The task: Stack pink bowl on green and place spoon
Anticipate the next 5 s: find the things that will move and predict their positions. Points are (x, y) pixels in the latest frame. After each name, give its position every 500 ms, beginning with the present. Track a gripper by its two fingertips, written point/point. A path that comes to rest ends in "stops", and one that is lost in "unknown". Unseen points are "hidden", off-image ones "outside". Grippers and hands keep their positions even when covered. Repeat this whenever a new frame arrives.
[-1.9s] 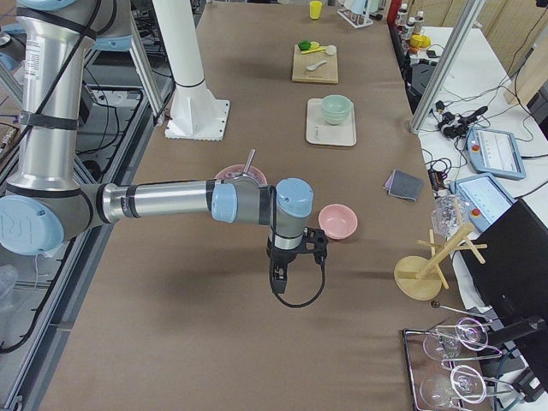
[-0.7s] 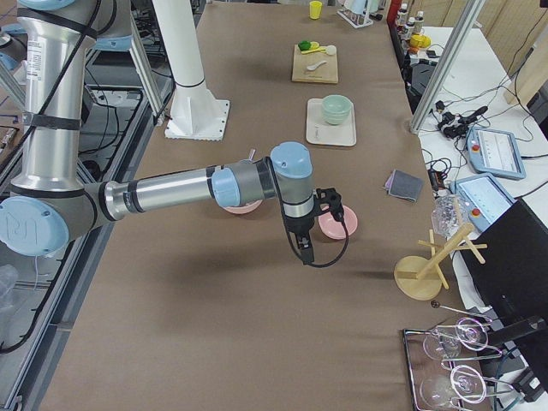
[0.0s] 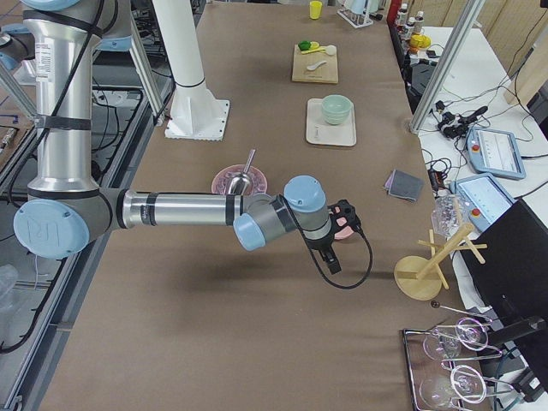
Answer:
small pink bowl: (337, 221) (337, 221) (337, 221) (338, 223) (341, 215) (347, 200) (352, 185) (351, 134) (347, 100) (342, 101) (338, 101)
robot's right gripper: (321, 243)/(334, 268) (336, 221)/(344, 245) (339, 216)/(346, 237) (338, 222)/(343, 243) (338, 230)/(340, 243) (342, 234)/(342, 235) (356, 196)/(356, 197) (353, 142)/(353, 143) (345, 107)/(345, 107) (339, 105)/(339, 105) (336, 111)/(336, 112)

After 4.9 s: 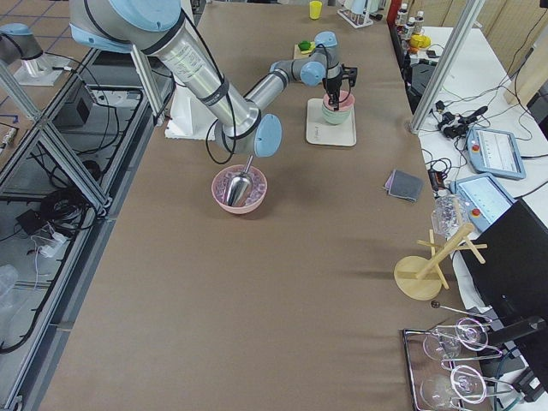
robot's left gripper: outside outside outside outside (328, 13)/(331, 20) (326, 36)/(332, 43) (317, 54)/(324, 62) (317, 58)/(324, 65) (321, 62)/(322, 64) (321, 63)/(323, 64) (327, 63)/(329, 64)
robot's right gripper: (337, 110)/(337, 111) (335, 113)/(335, 113) (335, 111)/(334, 114) (344, 106)/(342, 119) (350, 137)/(353, 154) (350, 188)/(357, 211) (337, 233)/(337, 263) (328, 254)/(330, 284) stops

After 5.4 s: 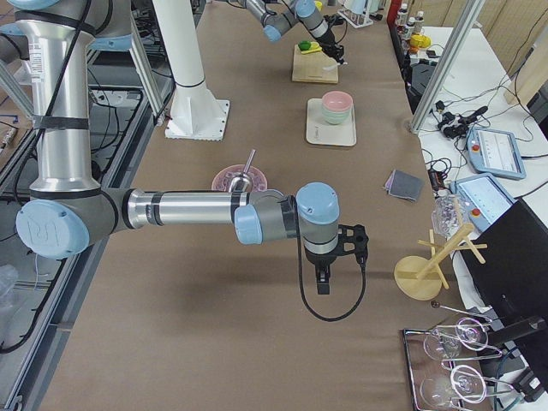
white spoon: (333, 66) (344, 79) (341, 93) (337, 98) (334, 100) (338, 100) stops
robot's left gripper: (340, 64)/(342, 64) (350, 74)/(352, 74) (348, 89)/(351, 90) (345, 93)/(347, 94) (342, 95)/(344, 96) (341, 95)/(345, 96) (331, 86)/(342, 90) (321, 62)/(325, 73) (324, 28)/(322, 40) outside/(315, 2) outside

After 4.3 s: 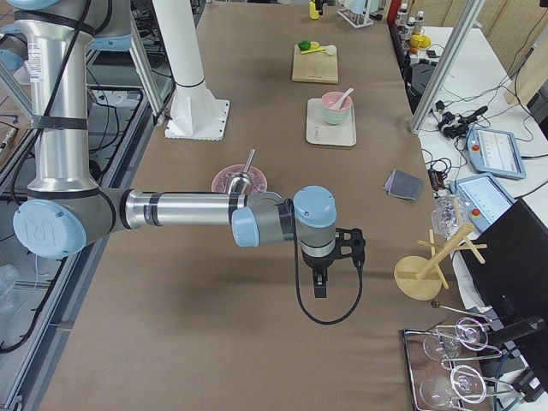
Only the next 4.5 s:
robot's left gripper: (324, 4)/(319, 16) outside outside outside outside stops
robot's right gripper: (321, 262)/(322, 292) (322, 261)/(323, 292) (322, 260)/(324, 291) (321, 260)/(323, 291) (323, 257)/(326, 287) (318, 258)/(321, 287) (314, 259)/(317, 289) (309, 262)/(312, 292) (302, 267)/(304, 296) (297, 274)/(298, 303)

